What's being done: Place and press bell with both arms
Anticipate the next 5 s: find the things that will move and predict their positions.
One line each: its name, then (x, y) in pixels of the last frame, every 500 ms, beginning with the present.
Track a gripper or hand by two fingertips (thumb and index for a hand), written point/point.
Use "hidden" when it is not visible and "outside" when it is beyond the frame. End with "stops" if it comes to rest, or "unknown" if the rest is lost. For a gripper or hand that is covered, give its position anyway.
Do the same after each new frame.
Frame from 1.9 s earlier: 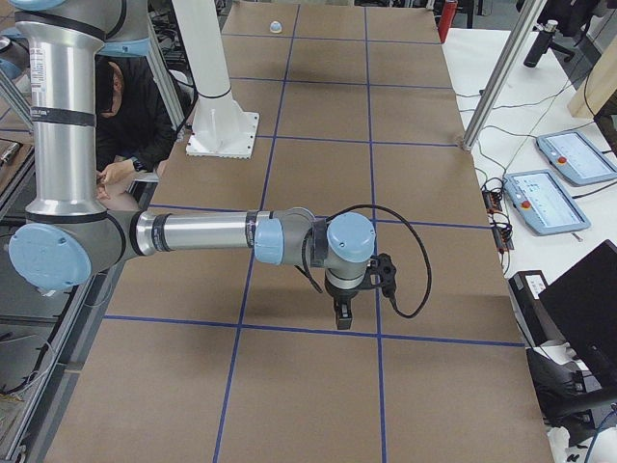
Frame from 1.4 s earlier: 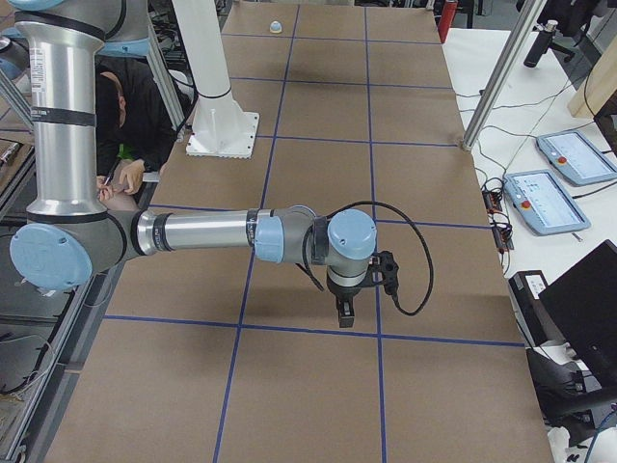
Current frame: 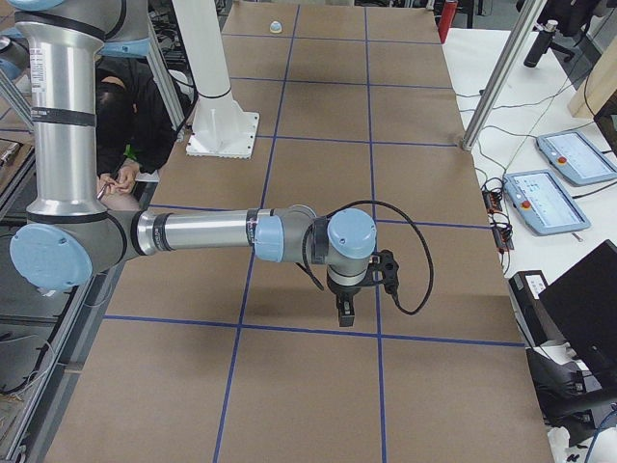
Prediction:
robot's left gripper: outside outside outside/(325, 1) outside/(311, 9) outside/(303, 5) (280, 3)/(297, 9) (275, 11)/(291, 15) (268, 19)/(284, 22) (268, 24)/(283, 26) stops
robot's right gripper: (340, 284)/(344, 319) (339, 284)/(343, 319) (339, 283)/(344, 318) (340, 282)/(345, 317) (342, 278)/(347, 312) (345, 274)/(351, 309) (348, 272)/(354, 306) stops

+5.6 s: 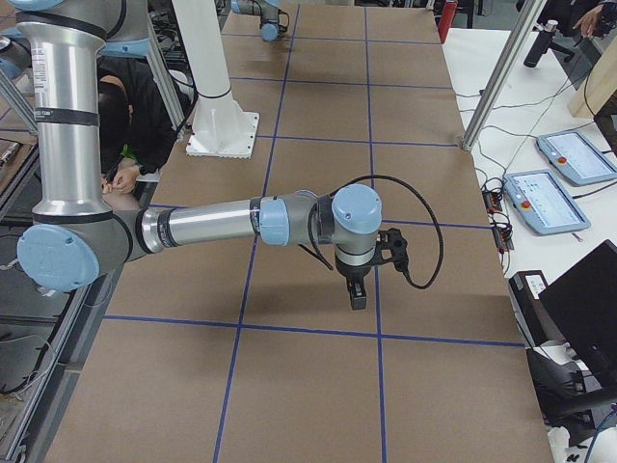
small blue and white bell: hidden hidden hidden hidden hidden hidden hidden (375, 43) (378, 74) (375, 104) (373, 129)
robot's left gripper: (266, 25)/(281, 28) (266, 25)/(277, 27) (266, 9)/(277, 12) outside/(273, 3) (280, 2)/(290, 10) (322, 3)/(330, 14) (357, 16)/(362, 28) (378, 41)/(379, 51) (380, 77)/(379, 86) (380, 111)/(378, 119) (376, 131)/(373, 139)
robot's right gripper: (349, 269)/(356, 303) (348, 270)/(354, 304) (348, 270)/(354, 304) (349, 269)/(356, 303) (350, 267)/(357, 301) (350, 268)/(357, 303) (350, 266)/(357, 301) (350, 266)/(357, 300) (351, 263)/(359, 296) (351, 261)/(358, 295) (350, 257)/(357, 290)

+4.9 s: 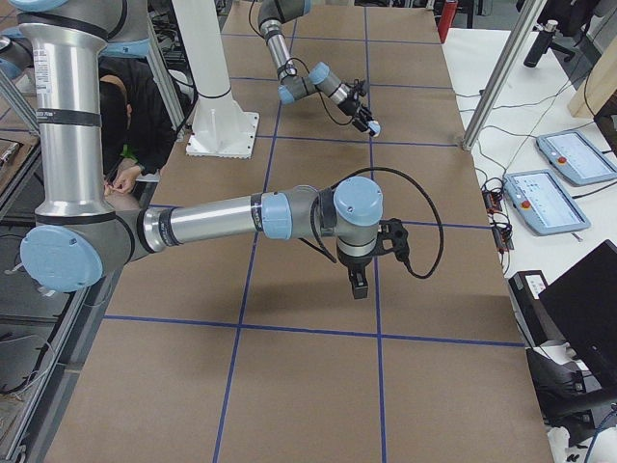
small blue and white bell: (373, 127) (371, 134) (369, 136) (367, 139) stops
robot's left gripper: (377, 128)/(374, 137) (375, 134)/(372, 142) (374, 135)/(372, 144) (374, 136)/(371, 145) (373, 136)/(370, 146) (376, 132)/(373, 144) (391, 115)/(387, 128) (402, 94)/(398, 109) (405, 68)/(399, 81) (398, 45)/(392, 57) (393, 24)/(386, 36)
robot's right gripper: (350, 258)/(357, 292) (349, 256)/(356, 289) (349, 256)/(356, 290) (349, 256)/(356, 290) (349, 256)/(356, 290) (352, 253)/(358, 287) (365, 228)/(372, 258) (381, 175)/(384, 198) (376, 142)/(376, 151) (377, 129)/(377, 129) (378, 126)/(378, 126)

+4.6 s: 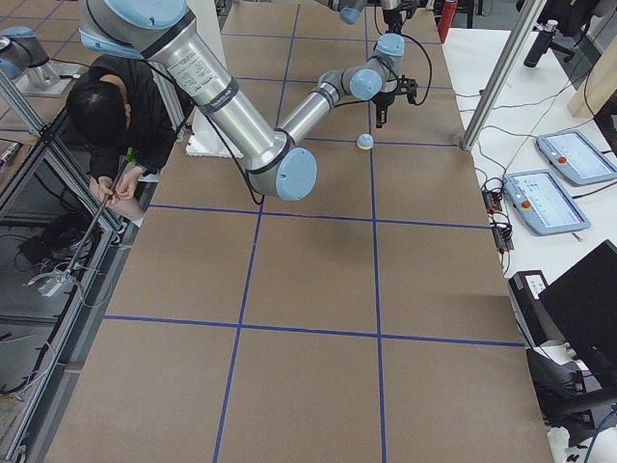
human hand on the left: (111, 191)/(108, 201) (114, 196)/(112, 205) (117, 200)/(115, 210) (121, 207)/(118, 217) (125, 213)/(121, 223) (127, 216)/(123, 226) (129, 217)/(125, 227) (127, 214)/(124, 224) (122, 207)/(120, 218) (117, 201)/(116, 212) (117, 199)/(116, 209)
human hand on the right: (118, 189)/(120, 198) (111, 185)/(113, 195) (105, 182)/(108, 192) (107, 184)/(112, 194) (109, 186)/(116, 195) (111, 186)/(118, 194) (112, 184)/(118, 192) (113, 183)/(118, 191) outside outside outside
robot's left gripper: (397, 40)/(391, 51) (392, 22)/(385, 33) (390, 20)/(382, 32) (388, 20)/(381, 32) (388, 20)/(381, 32) (388, 20)/(381, 32) (388, 20)/(381, 32) (388, 19)/(381, 30) (383, 7)/(375, 18) outside outside
robot's right gripper: (378, 128)/(378, 128) (377, 127)/(377, 127) (371, 132)/(371, 132) (370, 133)/(370, 133) (370, 136)/(370, 136) (368, 139)/(368, 139) (370, 134)/(370, 134) (372, 123)/(372, 127) (377, 136)/(379, 153) (375, 178)/(381, 201) (355, 236)/(363, 263)

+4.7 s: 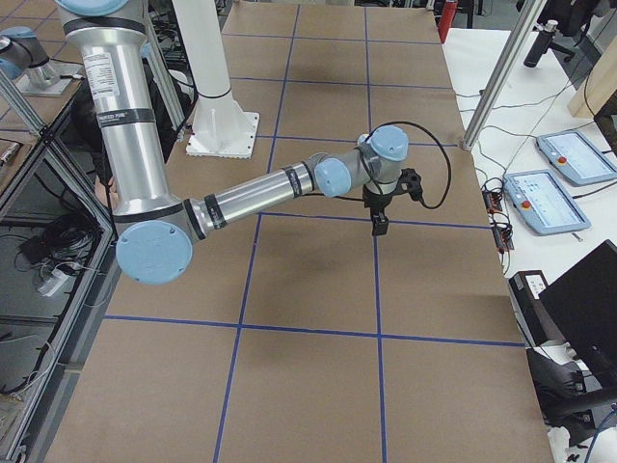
human hand on the left: (115, 198)/(115, 208) (120, 199)/(118, 209) (124, 201)/(121, 209) stops
robot's right gripper: (368, 207)/(375, 233) (342, 258)/(349, 288) (322, 284)/(326, 316) (321, 290)/(323, 324) (323, 280)/(324, 315) (322, 282)/(325, 316) (321, 288)/(324, 322) stops

